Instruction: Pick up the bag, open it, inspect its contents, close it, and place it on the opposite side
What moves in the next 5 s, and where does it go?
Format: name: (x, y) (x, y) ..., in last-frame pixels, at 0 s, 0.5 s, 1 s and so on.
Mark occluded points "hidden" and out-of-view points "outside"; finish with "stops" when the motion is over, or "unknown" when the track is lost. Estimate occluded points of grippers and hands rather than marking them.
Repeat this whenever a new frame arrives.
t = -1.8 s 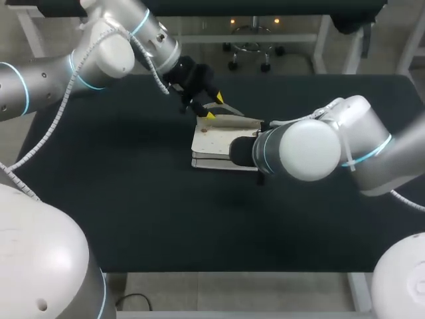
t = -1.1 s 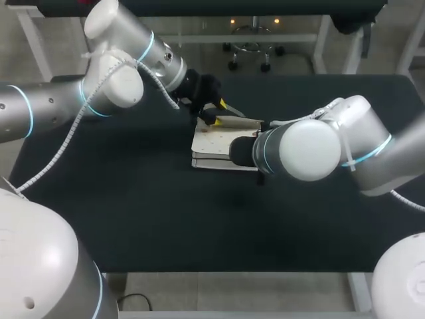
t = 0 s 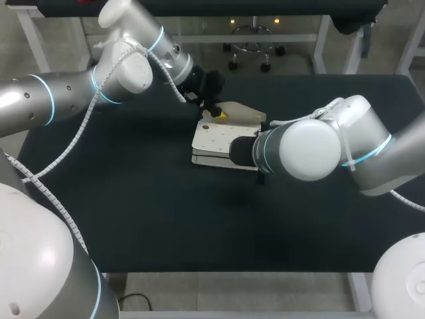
small white handbag: (228, 139) (226, 134) (224, 130) (221, 126) (224, 121) stops
robot's left gripper: (224, 113) (222, 111) (218, 101) (214, 95) (214, 96) (215, 81) (213, 83) stops
robot's right gripper: (255, 152) (254, 152) (256, 139) (257, 134) (257, 125) (251, 109) (246, 105) (241, 103) (239, 107) (238, 113) (238, 118)

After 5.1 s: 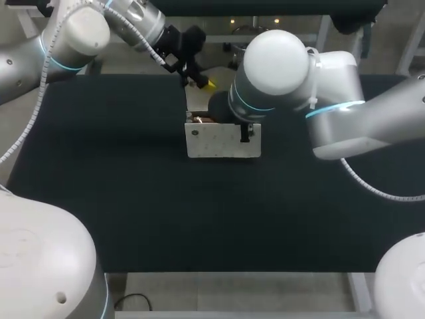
small white handbag: (222, 119) (223, 118) (223, 118) (222, 118) (222, 118) (222, 118) (222, 118) (223, 119) (220, 122) (217, 125) (216, 125)
robot's left gripper: (212, 84) (211, 84) (208, 84) (208, 85) (208, 85) (209, 85) (209, 85) (210, 86) (209, 88) (206, 93) (204, 94)
robot's right gripper: (239, 116) (238, 119) (238, 124) (237, 127) (237, 127) (238, 127) (237, 127) (236, 123) (235, 111) (236, 107) (238, 118)

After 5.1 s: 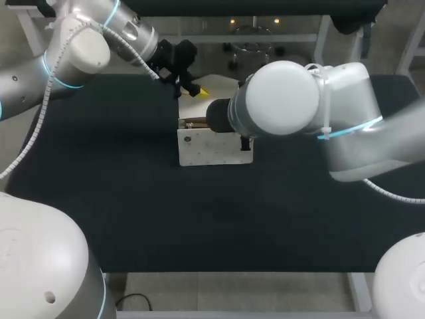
small white handbag: (215, 126) (217, 126) (217, 131) (216, 134) (214, 135) (212, 142) (210, 146) (207, 142) (205, 139) stops
robot's left gripper: (203, 92) (207, 88) (209, 93) (206, 100) (206, 99) (206, 108) (204, 116) (199, 109) stops
robot's right gripper: (238, 117) (238, 114) (240, 117) (244, 121) (243, 122) (240, 124) (237, 134) (235, 144) (234, 152) (234, 157) (223, 169)

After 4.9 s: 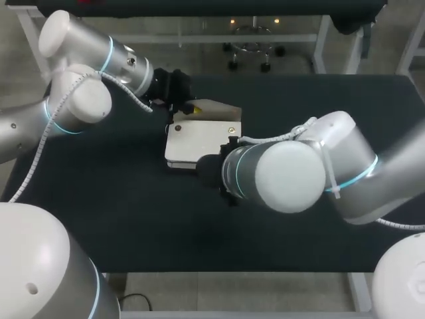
small white handbag: (203, 138) (202, 142) (200, 146) (198, 148) (197, 148) (197, 149) (197, 149) (197, 153) stops
robot's left gripper: (197, 107) (197, 115) (195, 119) (193, 121) (193, 122) (193, 123) (193, 123) (192, 130) (190, 128) (191, 122) (191, 134)
robot's right gripper: (224, 168) (219, 167) (218, 164) stops

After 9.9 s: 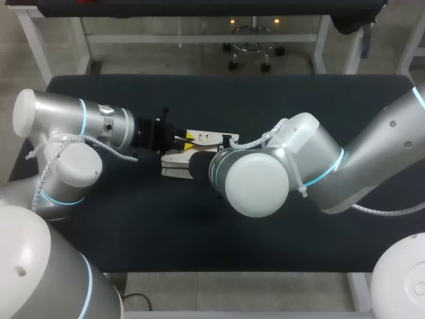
robot's left gripper: (190, 141) (194, 141) (187, 141) (185, 144) (187, 138) (188, 139) (189, 139) (189, 133) (185, 128) (178, 125) (169, 125)
robot's right gripper: (219, 162) (219, 162) (218, 162) (218, 162) (218, 162) (218, 162) (218, 161) (218, 161) (217, 158) (222, 148) (230, 140)

